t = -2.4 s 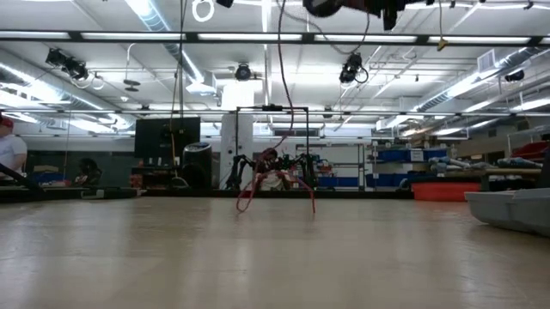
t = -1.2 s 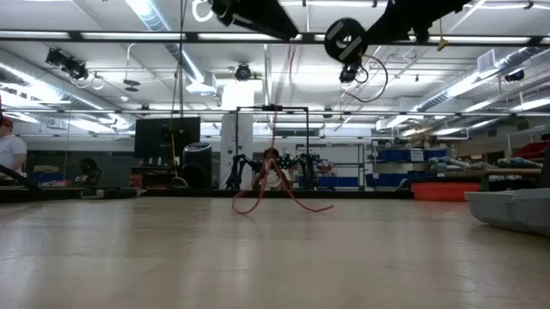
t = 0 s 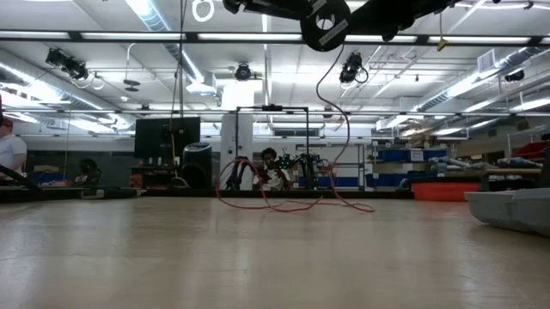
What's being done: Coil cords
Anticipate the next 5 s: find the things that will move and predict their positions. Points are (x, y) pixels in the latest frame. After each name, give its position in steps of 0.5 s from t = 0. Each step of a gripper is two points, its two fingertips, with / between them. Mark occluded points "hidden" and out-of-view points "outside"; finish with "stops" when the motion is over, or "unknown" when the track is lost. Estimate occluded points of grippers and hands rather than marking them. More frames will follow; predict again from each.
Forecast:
red cord: (301, 175) (299, 175) (299, 174) (300, 170) (303, 167) (306, 164) (309, 163) (309, 162) (311, 160) (321, 154) (327, 161)
black spool: (326, 23) (314, 23) (310, 20) (308, 12) (308, 8) (308, 3) (307, 1) hidden (311, 2) (326, 13) (325, 3)
robot's left gripper: (302, 12)/(312, 6) (308, 7)/(309, 6) (301, 15)/(301, 15) outside outside outside outside outside outside outside outside
robot's right gripper: (338, 28)/(338, 28) (327, 26)/(327, 26) outside (353, 33)/(350, 38) (343, 76)/(340, 80) (354, 72)/(349, 77) (350, 68)/(346, 73) (347, 71)/(345, 73) (364, 66)/(363, 66) outside (351, 71)/(351, 71)

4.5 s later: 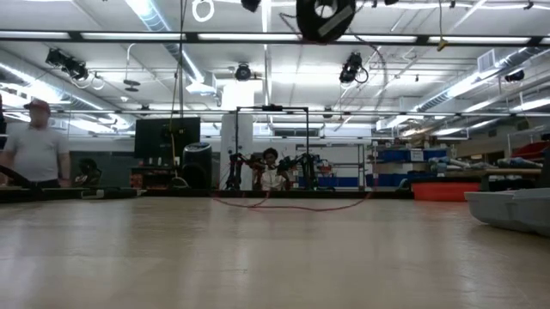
red cord: (321, 154) (327, 161) (318, 163) (316, 163) (316, 163) (316, 164) (317, 165) (319, 165) (313, 165) (305, 166) (297, 167)
black spool: (326, 13) (325, 3) (307, 3) (303, 2) hidden hidden (312, 1) (333, 1) stops
robot's right gripper: outside (351, 71)/(351, 71) (380, 72)/(379, 74) outside/(347, 7) (334, 3)/(330, 11) (331, 21)/(330, 22) outside outside outside outside outside

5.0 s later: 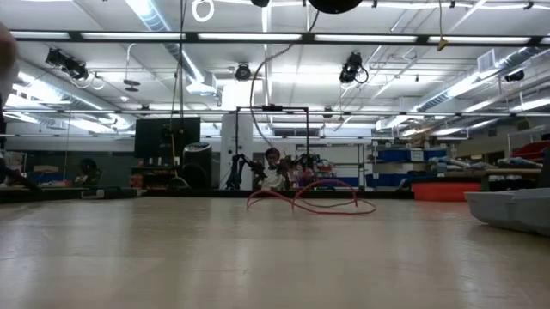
red cord: (297, 167) (305, 167) (312, 167) (304, 169) (297, 170) (297, 170) (298, 169) (298, 168) (313, 168) (328, 168) (331, 168)
black spool: (335, 3) hidden hidden (320, 3) (318, 2) hidden hidden hidden hidden (342, 4) (337, 3)
robot's right gripper: outside (322, 21)/(322, 21) (381, 62)/(380, 63) (393, 43)/(392, 44) outside outside outside outside outside outside outside

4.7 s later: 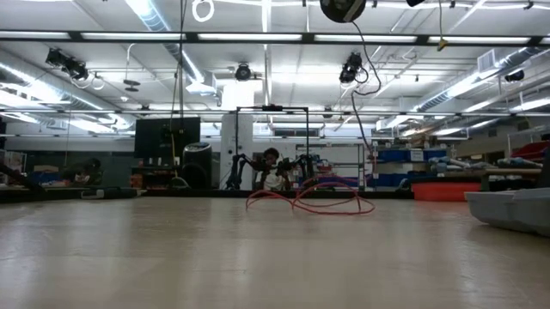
red cord: (333, 167) (330, 168) (325, 167) (319, 165) (321, 167) (320, 168) (316, 170) (319, 173) stops
black spool: (342, 4) (334, 3) (327, 2) hidden hidden hidden hidden (333, 2) (336, 3) (330, 6) (321, 10)
robot's left gripper: outside outside outside outside (313, 23)/(318, 15) (315, 16)/(321, 5) (315, 20)/(320, 8) (315, 14)/(321, 3) (312, 14)/(318, 4) outside (301, 1)/outside
robot's right gripper: outside outside outside outside outside outside outside outside outside (343, 11)/(343, 11) (330, 14)/(330, 14)

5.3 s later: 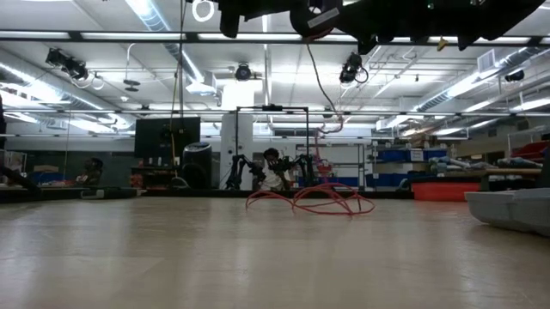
red cord: (317, 176) (312, 173) (308, 167) (308, 167) (317, 165) (329, 158) (320, 158) (306, 161) (316, 159) (331, 155) (340, 153)
black spool: (315, 13) (296, 3) hidden hidden hidden (295, 22) hidden hidden hidden hidden (295, 15)
robot's left gripper: (303, 2)/(303, 0) outside outside outside outside (285, 4)/(285, 4) outside outside outside outside outside
robot's right gripper: (325, 15)/(325, 16) (364, 16)/(362, 20) (340, 60)/(339, 65) (317, 75)/(317, 80) (339, 84)/(339, 84) outside outside (312, 26)/(312, 26) (361, 88)/(361, 88) (410, 19)/(410, 19) outside

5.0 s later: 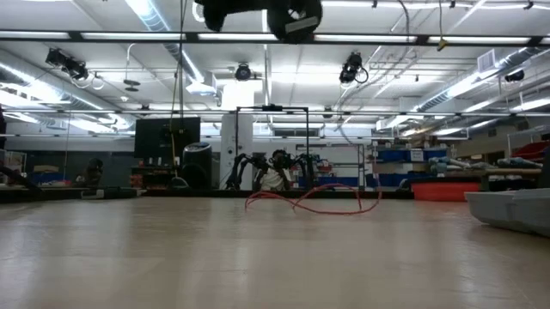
red cord: (340, 153) (329, 158) (316, 161) (310, 161) (304, 161) (318, 165) (311, 165) stops
robot's right gripper: outside outside (328, 36)/(329, 36) (367, 64)/(366, 67) outside outside outside outside outside outside outside

